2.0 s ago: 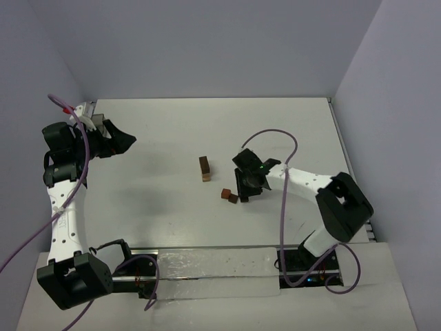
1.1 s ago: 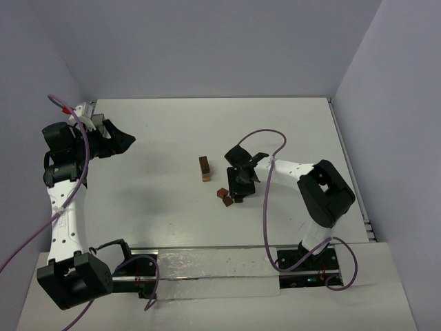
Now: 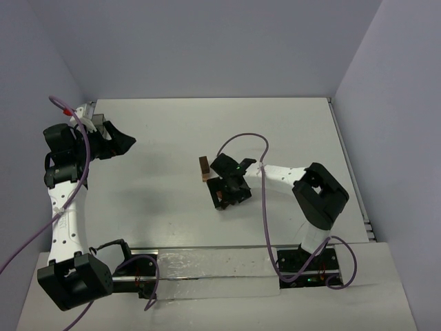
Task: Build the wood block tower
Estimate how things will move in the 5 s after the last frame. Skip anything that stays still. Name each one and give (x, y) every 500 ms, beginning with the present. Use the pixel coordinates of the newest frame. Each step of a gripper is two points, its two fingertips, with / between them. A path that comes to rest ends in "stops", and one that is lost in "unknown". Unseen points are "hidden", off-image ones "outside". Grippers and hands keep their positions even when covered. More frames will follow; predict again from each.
small dark brown wooden block: (225, 204) (225, 204) (225, 204) hidden hidden (235, 199) stops
small dark brown wooden block: (233, 201) (232, 201) (232, 200) hidden hidden (243, 194) stops
robot's left gripper: (116, 142)/(134, 139) (117, 142)/(134, 139) (117, 142)/(135, 139) (122, 144)/(139, 143) (125, 146)/(142, 147) stops
robot's right gripper: (217, 207)/(238, 201) (219, 207)/(237, 197) (219, 208)/(234, 198) (221, 208)/(232, 200) (228, 207)/(239, 199) (232, 202)/(245, 190) (231, 202)/(246, 190) (230, 199)/(248, 189) (231, 192)/(250, 184) (230, 187)/(249, 180) (232, 187)/(251, 179)

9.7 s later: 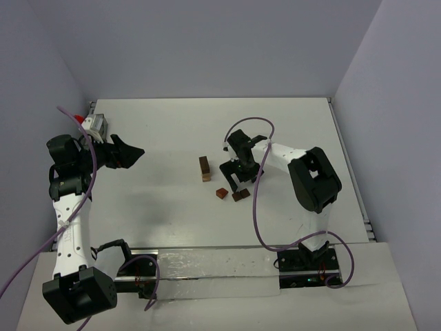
robot's left gripper: (127, 147)/(143, 150) (127, 147)/(143, 150) (127, 147)/(143, 150) (127, 149)/(144, 151) (128, 149)/(144, 151) (128, 149)/(144, 151) (128, 149)/(144, 151) (128, 149)/(144, 151) (132, 153)/(147, 156) (137, 153)/(150, 160) (139, 152)/(150, 159)
robot's right gripper: (233, 192)/(251, 183) (234, 192)/(251, 183) (234, 192)/(251, 183) (230, 191)/(248, 183) (230, 195)/(249, 188) (233, 199)/(253, 192) (233, 198)/(252, 192) (235, 199)/(249, 194) (232, 193)/(241, 182) (217, 151)/(216, 134) (217, 159)/(212, 145)

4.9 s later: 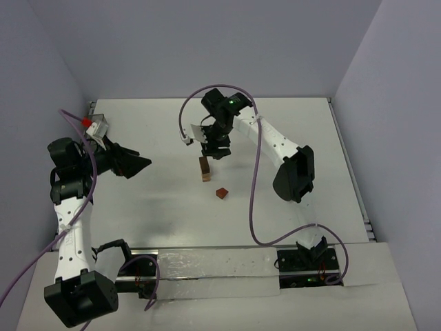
robot's right gripper: (217, 159)/(212, 145) (210, 166)/(205, 152) (208, 164)/(205, 150) (207, 165)/(204, 151) (206, 167)/(204, 153) (205, 168)/(203, 154) stops

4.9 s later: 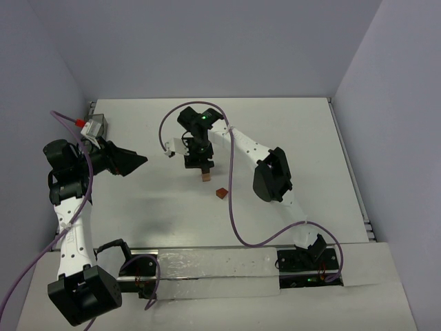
robot's right gripper: (206, 170)/(203, 154) (206, 172)/(203, 153) (209, 171)/(205, 152) (221, 159)/(218, 137) (238, 190)/(242, 169) (238, 198)/(230, 176) (229, 195)/(216, 182) (227, 196)/(214, 185) (225, 196)/(214, 188) (222, 195)/(217, 191) (217, 192)/(212, 186)

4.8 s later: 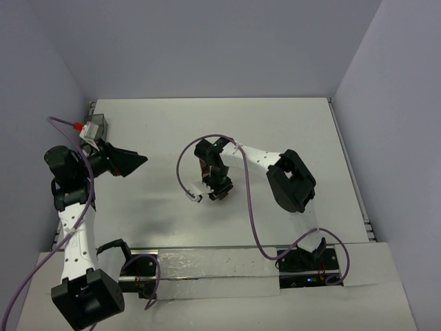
reddish-brown wooden roof block: (223, 194) (217, 179) (212, 166) (212, 155) (212, 153) (212, 152) (211, 152) (209, 151) (199, 150) (190, 150) hidden
robot's left gripper: (137, 152)/(146, 156) (161, 160)/(169, 172) (189, 162)/(192, 172) (196, 157)/(199, 163) (201, 149)/(203, 153) (207, 153)/(209, 156) (209, 150)/(211, 153) (209, 150)/(211, 152) (193, 147)/(199, 146) (188, 150)/(195, 149) (192, 155)/(199, 153)
robot's right gripper: (223, 197)/(217, 192) (216, 176)/(213, 168) (215, 166)/(213, 162) (216, 150)/(213, 150) (216, 150)/(213, 149) (216, 150)/(213, 147) (213, 150)/(211, 147) (214, 151)/(209, 145) (232, 116)/(248, 112) (250, 121)/(271, 117) (250, 125)/(271, 121)

